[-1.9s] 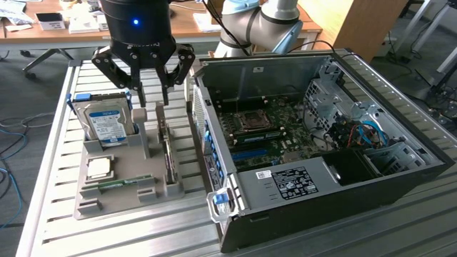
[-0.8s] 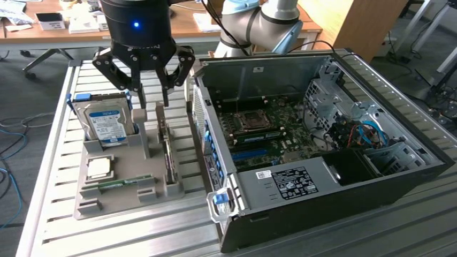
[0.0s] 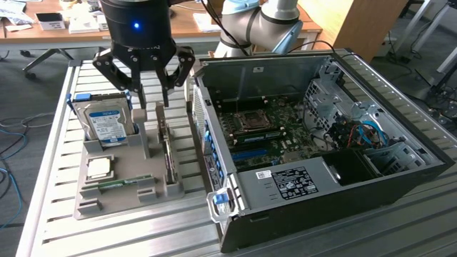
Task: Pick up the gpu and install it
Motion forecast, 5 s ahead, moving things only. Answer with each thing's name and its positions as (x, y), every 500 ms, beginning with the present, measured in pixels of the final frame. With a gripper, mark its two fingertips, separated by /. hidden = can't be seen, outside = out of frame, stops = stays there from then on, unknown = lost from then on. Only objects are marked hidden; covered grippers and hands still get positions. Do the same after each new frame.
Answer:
gripper: (165, 104)/(145, 105) (165, 105)/(145, 107) (165, 107)/(145, 108) (166, 108)/(145, 110) (166, 110)/(146, 111) (166, 112)/(146, 113) (166, 114)/(146, 115) stops

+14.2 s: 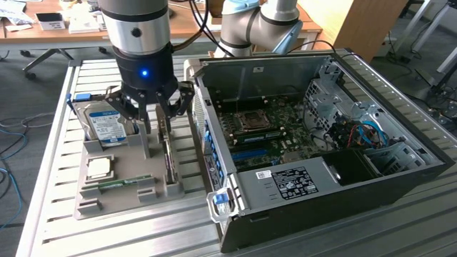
gripper: (168, 129)/(149, 131) (168, 129)/(150, 131) (168, 129)/(150, 131) (168, 130)/(150, 132) (168, 132)/(150, 134) (169, 135)/(151, 136) (169, 136)/(151, 138) stops

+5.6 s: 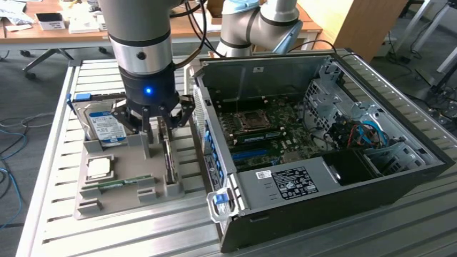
gripper: (170, 139)/(152, 140) (170, 140)/(152, 142) (170, 140)/(152, 142) (170, 140)/(152, 142) (170, 142)/(153, 144) (170, 144)/(153, 145) (171, 144)/(154, 146) (172, 145)/(155, 147) (172, 146)/(155, 148) (173, 148)/(156, 149) (174, 150)/(157, 151)

